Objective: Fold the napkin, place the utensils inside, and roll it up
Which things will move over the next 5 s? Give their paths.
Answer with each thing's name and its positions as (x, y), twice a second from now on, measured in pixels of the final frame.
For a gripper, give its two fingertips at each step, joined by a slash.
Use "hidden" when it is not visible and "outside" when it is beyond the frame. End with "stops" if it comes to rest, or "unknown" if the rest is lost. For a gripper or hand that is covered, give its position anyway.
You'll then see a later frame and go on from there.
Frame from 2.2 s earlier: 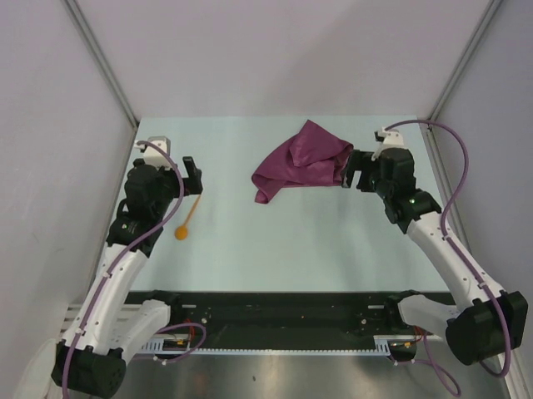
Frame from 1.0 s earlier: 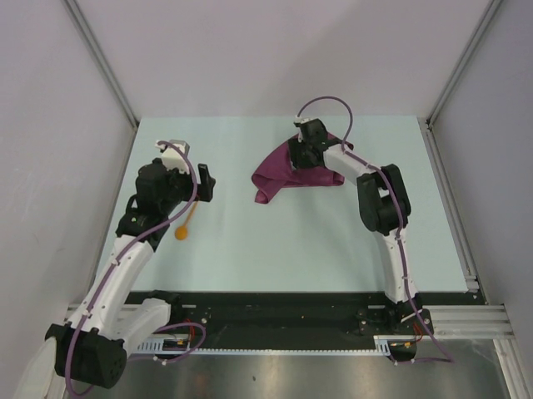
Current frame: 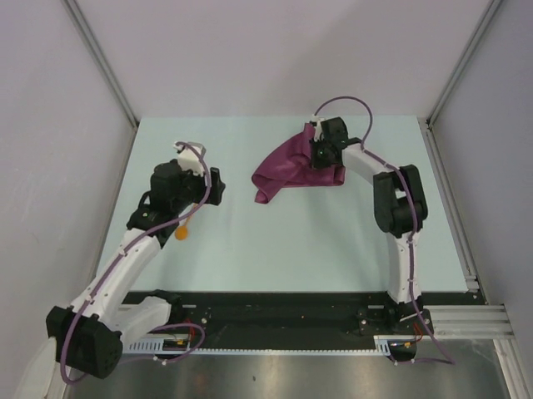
maroon cloth napkin: (301, 161) (313, 164) (322, 164) (326, 168) (326, 177) (326, 188) (326, 198) (326, 199) (326, 199) (326, 198) (314, 169)
robot's left gripper: (200, 179)/(224, 185) (295, 177)/(314, 187) (312, 187)/(332, 198) (317, 182)/(337, 189) (292, 181)/(313, 185) (273, 184)/(293, 194) (285, 227)/(303, 239) (299, 234)/(311, 244) (304, 235)/(313, 243) (299, 232)/(299, 232) (218, 141)/(218, 141)
robot's right gripper: (312, 165)/(312, 165) (401, 156)/(401, 156) (403, 156)/(403, 156) (401, 150)/(401, 150) (389, 141)/(389, 141) (337, 122)/(337, 122) (370, 154)/(370, 154) (368, 159)/(368, 159) (370, 160)/(370, 160) (373, 160)/(373, 160) (395, 122)/(395, 122)

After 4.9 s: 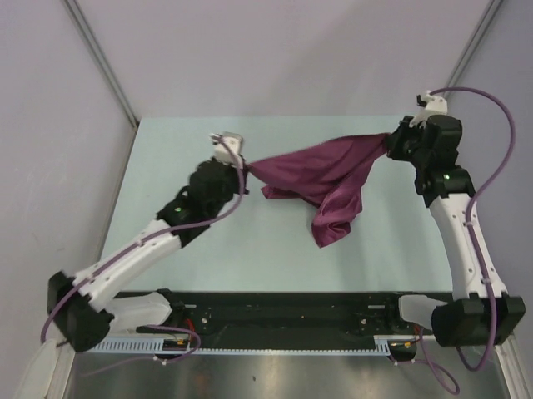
maroon cloth napkin: (326, 177) (282, 150) (275, 184) (271, 144) (274, 159) (277, 203) (284, 207) (290, 208) stops
robot's left gripper: (250, 167)/(250, 167) (145, 107)/(145, 107) (174, 102)/(174, 102) (156, 110)/(156, 110) (124, 110)/(124, 110) (199, 120)/(199, 120) (204, 129)/(227, 129) (179, 140)/(207, 138) (179, 158)/(206, 156) (182, 162)/(208, 159) (182, 163)/(209, 161)
robot's right gripper: (386, 138)/(386, 138) (429, 108)/(429, 108) (378, 102)/(378, 102) (391, 101)/(391, 101) (417, 99)/(417, 99) (359, 127)/(359, 127) (357, 124)/(373, 126) (349, 176)/(365, 183) (355, 244)/(370, 252) (368, 257)/(376, 262) (366, 260)/(372, 264)

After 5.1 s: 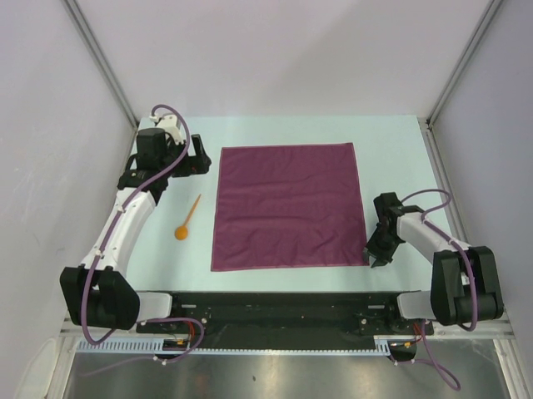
maroon cloth napkin: (290, 208) (292, 207) (294, 207) (296, 205) (287, 201) (278, 196) (271, 191) (267, 186) stops
robot's right gripper: (366, 261)/(372, 265) (366, 263)/(370, 266) (366, 263)/(366, 263) (386, 243)/(386, 243) (358, 201)/(358, 201) (279, 178)/(279, 178) (238, 166)/(238, 166) (227, 158)/(227, 158) (230, 158)/(230, 158) (226, 156)/(226, 156) (225, 159)/(225, 159)

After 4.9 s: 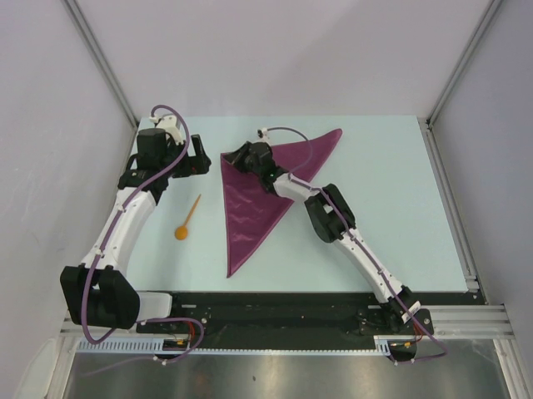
orange spoon: (187, 219) (187, 219) (187, 219) (187, 219) (187, 219) (186, 219) (192, 204) (239, 190) (262, 181) (270, 183) (277, 188)
robot's left gripper: (182, 164)/(209, 161) (182, 165)/(209, 162) (182, 165)/(209, 164) (188, 207)/(211, 209) (178, 221)/(194, 221) (181, 225)/(186, 225) (188, 220)/(188, 220) (246, 201)/(246, 201) (258, 183)/(258, 183) (260, 182)/(260, 182) (271, 190)/(272, 191)
robot's right gripper: (224, 158)/(224, 158) (219, 155)/(227, 160) (247, 119)/(256, 124) (327, 117)/(338, 119) (330, 138)/(340, 142) (330, 142)/(340, 146) (333, 146)/(343, 150) (335, 151)/(346, 155) (342, 156)/(354, 161) (344, 160)/(357, 165) (345, 163)/(357, 168)

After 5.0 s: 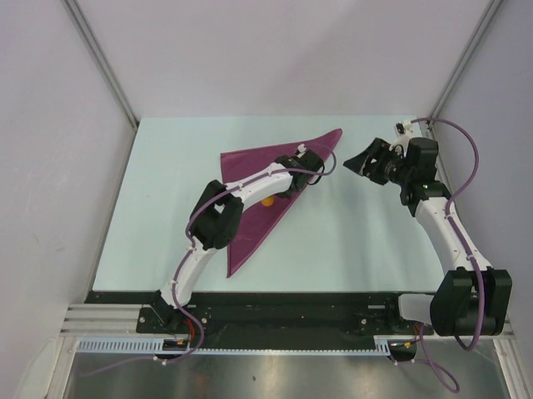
robot's left gripper: (271, 190)/(273, 191) (277, 193)/(285, 197) (275, 186)/(285, 190) (234, 162)/(256, 164) (215, 170)/(237, 169) (211, 168)/(232, 167) (209, 167)/(230, 165) (208, 167)/(229, 165) (207, 166)/(228, 164) (205, 163)/(226, 161) (207, 162)/(227, 160)
robot's right gripper: (345, 163)/(357, 169) (345, 164)/(357, 170) (344, 167)/(355, 174) (335, 154)/(345, 160) (340, 141)/(347, 148) (337, 131)/(342, 137) (337, 134)/(339, 136) (337, 135)/(337, 135) (326, 133)/(326, 133) (301, 129)/(301, 129) (271, 178)/(271, 178)

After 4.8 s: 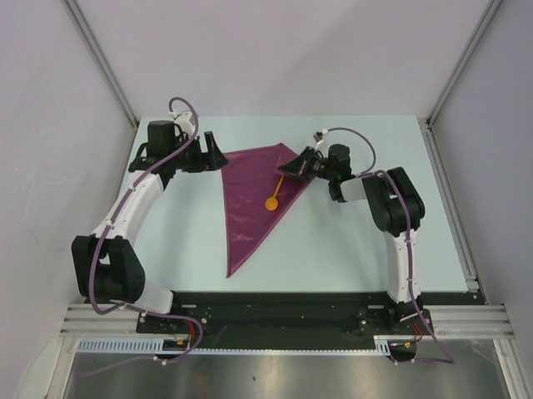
robot's right gripper: (279, 168)/(279, 168) (270, 186)/(270, 186) (266, 197)/(267, 197) (259, 200)/(266, 198) (235, 270)/(240, 258) (237, 278)/(241, 264) (236, 276)/(238, 265) (229, 276)/(230, 270) (229, 271)/(229, 271) (250, 205)/(250, 205) (287, 178)/(287, 178)

